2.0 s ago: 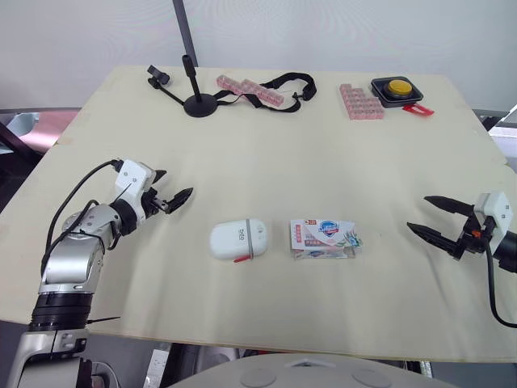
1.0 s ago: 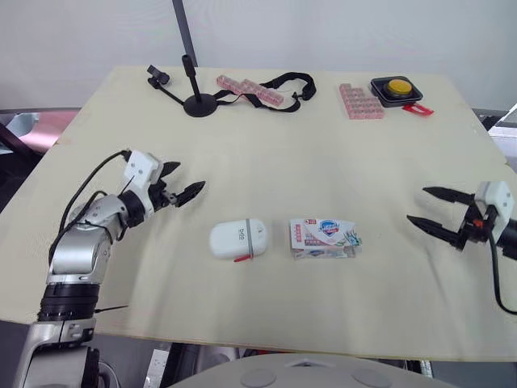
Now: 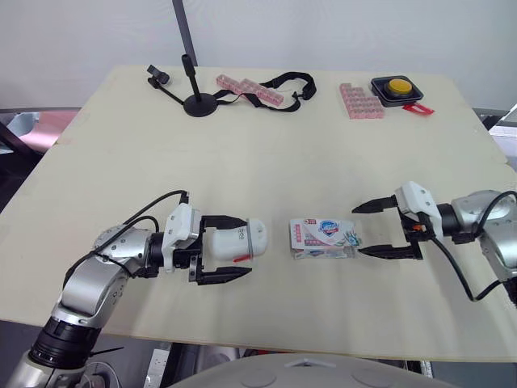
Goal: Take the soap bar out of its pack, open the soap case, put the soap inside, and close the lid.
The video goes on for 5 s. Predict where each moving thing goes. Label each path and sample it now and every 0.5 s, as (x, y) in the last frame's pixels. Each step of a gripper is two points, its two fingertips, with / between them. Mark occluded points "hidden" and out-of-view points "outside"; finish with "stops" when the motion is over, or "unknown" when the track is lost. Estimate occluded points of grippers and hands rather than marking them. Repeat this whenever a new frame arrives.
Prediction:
printed soap pack: (324, 238) (324, 238) (324, 238) (324, 238) (324, 238) (324, 238) (321, 237) (319, 236) (318, 240) (321, 234) (325, 225)
left gripper: (248, 223)/(253, 269) (236, 222)/(243, 267) (230, 221)/(238, 265) (232, 221)/(240, 265) (232, 222)/(240, 266) (232, 223)/(241, 267) (231, 225)/(240, 269) (230, 228)/(240, 272) (232, 231)/(241, 275) (232, 233)/(240, 277) (232, 234)/(240, 280)
right gripper: (351, 211)/(358, 251) (344, 216)/(351, 255) (338, 218)/(344, 257) (334, 216)/(339, 255) (336, 218)/(338, 254) (337, 220)/(337, 253) (338, 223)/(335, 248) (339, 219)/(334, 245) (343, 224)/(339, 242) (344, 216)/(343, 230) (346, 205)/(346, 216)

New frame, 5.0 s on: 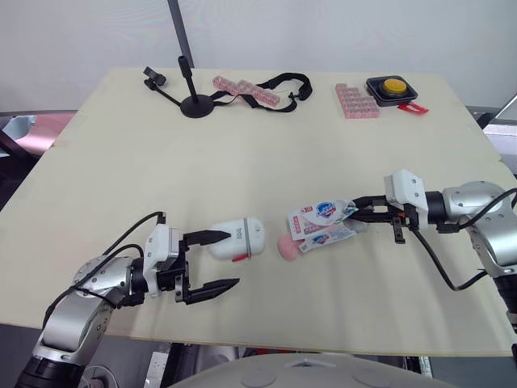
printed soap pack: (325, 225) (369, 217) (430, 180) (457, 187) (460, 189) (462, 191) stops
left gripper: (232, 234)/(240, 280) (231, 238)/(238, 284) (230, 237)/(237, 281) (232, 237)/(238, 286) (233, 240)/(238, 291) (235, 242)/(239, 293) (236, 239)/(241, 289) (220, 224)/(229, 264) (200, 224)/(210, 261) (218, 221)/(226, 258) (227, 221)/(233, 258)
right gripper: (346, 205)/(346, 216) (394, 200)/(392, 213) (444, 184)/(441, 188) (469, 191)/(464, 194) (466, 194)/(460, 197) (469, 190)/(456, 194) (493, 179)/(463, 181) (381, 215)/(375, 252) (348, 225)/(350, 270) (342, 221)/(343, 265) (339, 220)/(340, 264)

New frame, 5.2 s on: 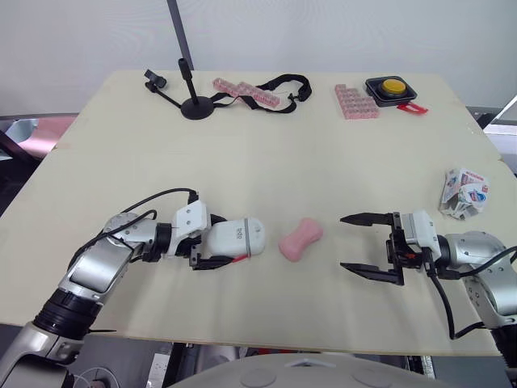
printed soap pack: (463, 193) (463, 193) (463, 193) (463, 193) (473, 196) (475, 196) (475, 196) (475, 196) (478, 198) stops
white soap case body: (231, 240) (230, 239) (232, 237) (244, 226) (257, 222) (261, 222) stops
white soap case lid: (258, 237) (258, 235) (259, 234) (272, 224) (287, 221) (291, 221) (292, 220) (294, 218) (324, 212) (387, 204) (394, 198)
left gripper: (229, 221)/(234, 259) (229, 221)/(233, 257) (230, 221)/(235, 256) (244, 206)/(249, 246) (258, 200)/(262, 242) (262, 199)/(265, 241) (263, 198)/(267, 241) (263, 196)/(267, 239) (261, 196)/(266, 239) (258, 199)/(264, 239) (259, 201)/(265, 241)
right gripper: (339, 220)/(339, 264) (340, 222)/(339, 266) (340, 221)/(339, 264) (325, 205)/(320, 234) (305, 212)/(296, 226) (296, 215)/(286, 225) (291, 216)/(280, 223) (294, 215)/(285, 219) (323, 210)/(316, 213) (388, 201)/(378, 211) (396, 194)/(386, 206)

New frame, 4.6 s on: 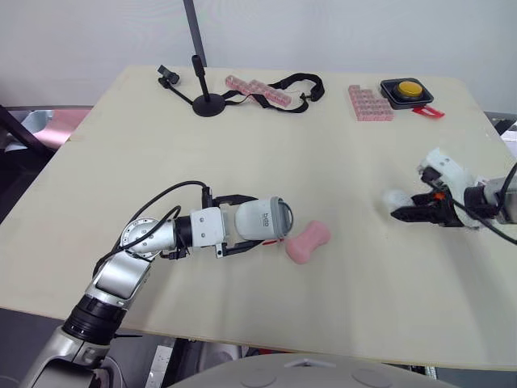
printed soap pack: (479, 199) (479, 199) (472, 198) (472, 198) (472, 198) (468, 196) stops
white soap case body: (263, 219) (264, 221) (264, 225) (258, 218) (251, 212) (244, 223) (237, 232) (232, 230) (227, 231) (221, 233) (212, 234)
white soap case lid: (398, 203) (393, 197) (386, 188) (386, 189) (385, 189) (383, 188) stops
grey ribbed soap tray: (268, 219) (270, 221) (271, 224) (264, 218) (257, 212) (250, 223) (243, 233) (242, 233) (246, 236) (251, 240) (254, 242)
left gripper: (258, 199)/(264, 239) (259, 201)/(266, 242) (261, 204)/(267, 245) (251, 200)/(261, 239) (242, 197)/(255, 233) (238, 206)/(244, 243) (235, 212)/(235, 251) (233, 212)/(230, 248) (228, 213)/(223, 248) (222, 214)/(216, 249) (213, 216)/(206, 251)
right gripper: (402, 200)/(390, 213) (395, 192)/(385, 205) (389, 184)/(379, 196) (385, 179)/(374, 202) (380, 174)/(369, 208) (356, 207)/(354, 248) (339, 235)/(343, 282) (342, 243)/(346, 290) (339, 242)/(343, 288) (336, 241)/(340, 287) (335, 241)/(339, 287)

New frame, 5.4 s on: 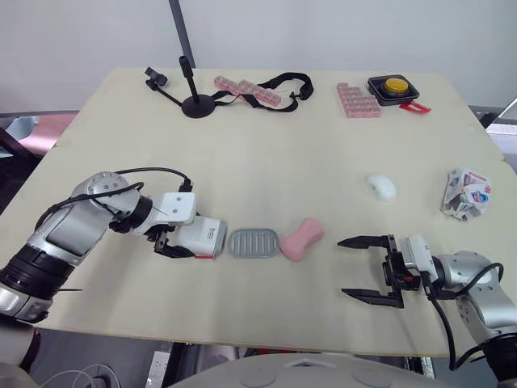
pink soap bar: (301, 239) (301, 239) (301, 239) (301, 239) (301, 239) (297, 239) (296, 238) (298, 238) (294, 232) (264, 232) (247, 238)
left gripper: (201, 217)/(195, 255) (204, 215)/(198, 253) (205, 212)/(199, 252) (198, 217)/(199, 259) (200, 254)/(212, 298) (206, 273)/(220, 321) (208, 275)/(222, 324) (222, 276)/(238, 326) (220, 266)/(237, 313) (212, 255)/(230, 299) (211, 254)/(229, 295)
right gripper: (337, 243)/(341, 289) (337, 243)/(342, 289) (338, 244)/(343, 290) (340, 233)/(346, 278) (321, 214)/(337, 257) (295, 217)/(318, 252) (279, 223)/(305, 254) (283, 229)/(302, 250) (283, 224)/(295, 243) (258, 221)/(261, 244) (244, 226)/(242, 250)

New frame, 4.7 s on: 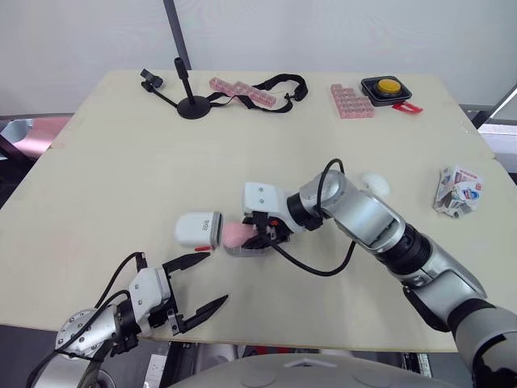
left gripper: (211, 253)/(229, 295) (211, 254)/(229, 295) (211, 253)/(230, 294) (204, 245)/(221, 288) (184, 237)/(202, 277) (174, 220)/(185, 259) (186, 210)/(186, 248) (202, 209)/(196, 246) (208, 208)/(202, 243) (208, 209)/(204, 244) (208, 215)/(204, 251)
right gripper: (243, 222)/(241, 246) (245, 228)/(243, 252) (245, 209)/(243, 244) (266, 203)/(268, 243) (298, 216)/(303, 259) (310, 224)/(317, 268) (309, 223)/(315, 267) (310, 223)/(314, 266) (311, 224)/(315, 267) (303, 224)/(307, 266) (282, 225)/(285, 263)

